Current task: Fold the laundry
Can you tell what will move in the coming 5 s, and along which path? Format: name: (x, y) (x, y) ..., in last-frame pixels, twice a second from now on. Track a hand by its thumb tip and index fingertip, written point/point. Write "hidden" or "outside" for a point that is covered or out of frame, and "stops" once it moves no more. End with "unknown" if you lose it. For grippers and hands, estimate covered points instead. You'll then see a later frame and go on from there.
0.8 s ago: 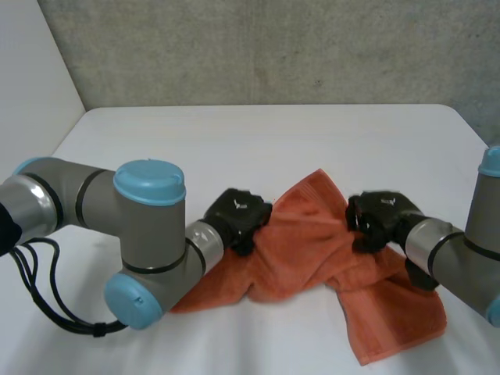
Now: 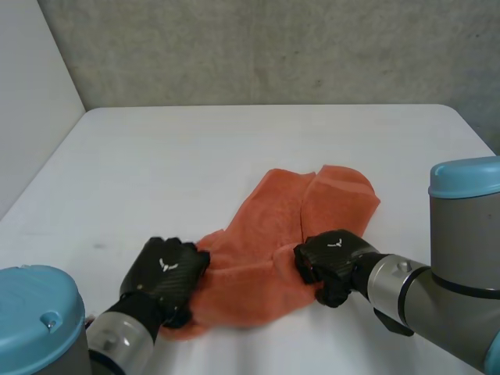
orange towel: (270, 254) (265, 259) (265, 260) (234, 208) (214, 180) (206, 165) (228, 163) (251, 160) (267, 169) (275, 194) (281, 215)
left hand: (186, 315)/(205, 263) (172, 267)/(192, 204) (167, 270)/(180, 233) (133, 148)/(141, 119) (109, 91)/(114, 65) (97, 73)/(100, 48) (111, 107)/(116, 82) (126, 142)/(132, 116) (133, 168)/(140, 143) (128, 183)/(136, 159) (125, 195)/(132, 172)
right hand: (319, 295)/(303, 273) (358, 254)/(341, 202) (365, 250)/(348, 195) (358, 227)/(331, 165) (341, 174)/(323, 130) (329, 132)/(321, 106) (345, 156)/(335, 129) (361, 180)/(349, 151) (375, 212)/(360, 180) (385, 257)/(368, 218) (394, 294)/(375, 248)

